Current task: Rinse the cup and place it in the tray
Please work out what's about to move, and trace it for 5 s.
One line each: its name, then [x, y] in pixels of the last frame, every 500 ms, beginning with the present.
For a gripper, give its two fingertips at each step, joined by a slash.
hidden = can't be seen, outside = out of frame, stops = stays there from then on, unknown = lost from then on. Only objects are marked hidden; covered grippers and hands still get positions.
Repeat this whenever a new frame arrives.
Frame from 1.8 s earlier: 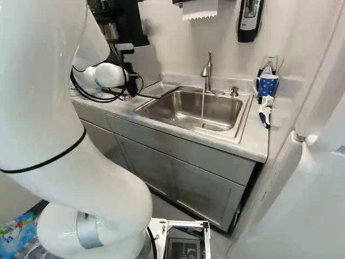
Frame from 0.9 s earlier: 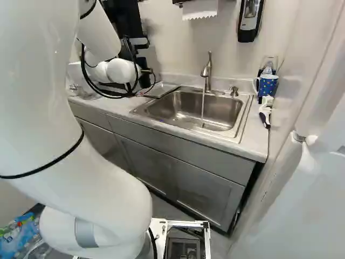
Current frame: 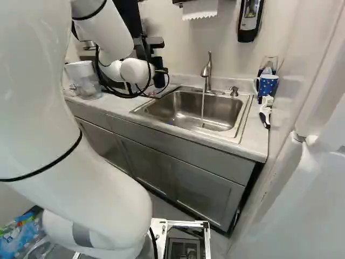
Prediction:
dark plastic cup: [158, 72] [167, 78] [172, 85] [175, 91] [179, 94] [186, 99] [193, 101] [199, 101] [200, 101] [202, 101] [203, 101]
black robot gripper: [153, 69]/[167, 71] [161, 74]/[176, 77] [167, 81]/[181, 84] [170, 87]/[184, 89] [174, 91]/[187, 93] [180, 95]/[194, 98] [187, 98]/[201, 100] [193, 98]/[207, 101] [195, 98]/[209, 101] [197, 98]/[211, 101] [198, 98]/[212, 101]

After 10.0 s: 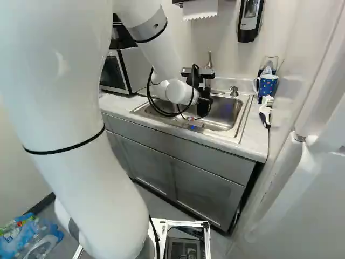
dark plastic cup: [203, 101] [197, 101] [189, 100] [184, 95] [179, 90] [176, 85] [175, 80] [175, 76] stops
black robot gripper: [198, 98]/[212, 101] [191, 97]/[205, 100] [183, 97]/[197, 99] [178, 91]/[193, 94] [173, 85]/[188, 88] [170, 80]/[185, 83] [170, 76]/[184, 78] [169, 72]/[184, 74] [169, 70]/[184, 73] [169, 69]/[183, 75] [171, 67]/[182, 78]

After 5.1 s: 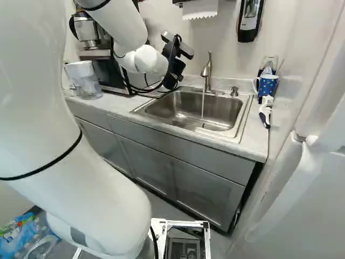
black robot gripper: [171, 67]/[182, 78] [173, 66]/[180, 79] [175, 65]/[178, 80] [177, 65]/[176, 80] [179, 65]/[174, 79] [181, 66]/[172, 79] [181, 66]/[171, 79] [181, 66]/[172, 79] [179, 65]/[174, 80] [176, 65]/[176, 80] [174, 65]/[179, 80]

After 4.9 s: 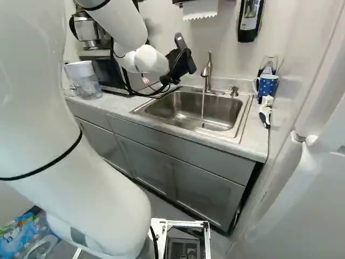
dark plastic cup: [174, 73] [174, 73] [174, 74] [175, 74] [175, 74] [171, 74] [166, 73] [162, 73] [159, 73] [160, 79] [158, 81]
black robot gripper: [175, 65]/[178, 80] [172, 66]/[180, 80] [171, 67]/[182, 78] [169, 69]/[183, 75] [169, 70]/[184, 73] [165, 70]/[180, 72] [161, 69]/[175, 71] [157, 69]/[171, 71] [155, 69]/[168, 71] [155, 74]/[168, 77] [153, 74]/[171, 77]

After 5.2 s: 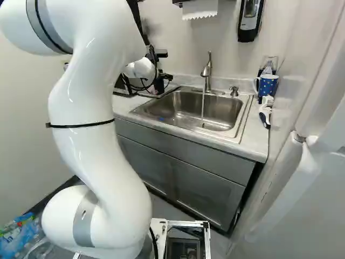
black robot gripper: [153, 74]/[172, 78] [152, 70]/[172, 73] [152, 65]/[171, 68] [152, 60]/[172, 63] [153, 54]/[174, 56] [158, 48]/[179, 50] [166, 43]/[187, 46] [174, 39]/[195, 42] [182, 40]/[203, 42] [186, 40]/[206, 43] [190, 41]/[210, 44]

